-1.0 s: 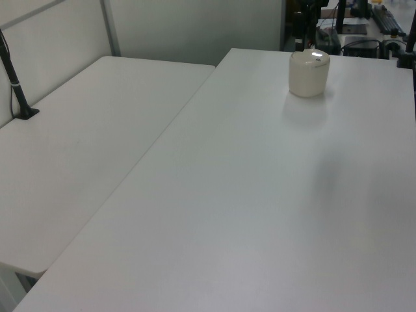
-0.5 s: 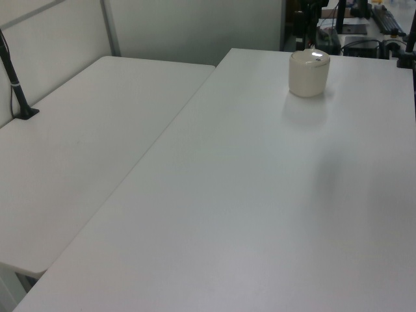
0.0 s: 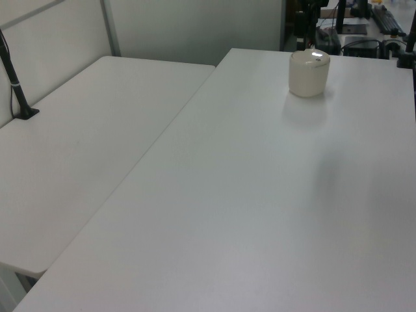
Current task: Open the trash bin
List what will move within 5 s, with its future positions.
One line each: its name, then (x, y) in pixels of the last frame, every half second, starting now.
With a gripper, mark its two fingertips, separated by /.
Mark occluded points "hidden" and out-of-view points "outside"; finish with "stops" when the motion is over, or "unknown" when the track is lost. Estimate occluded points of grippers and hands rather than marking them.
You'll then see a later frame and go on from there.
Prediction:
gripper: (311, 38)/(302, 50) (307, 47)/(306, 50) (309, 46)/(308, 46) (309, 35)/(309, 35) (314, 42)/(314, 42) (317, 56)/(317, 56) (319, 59)/(319, 59) (313, 49)/(313, 49) (294, 47)/(293, 48) (298, 47)/(295, 52) (303, 41)/(294, 54)

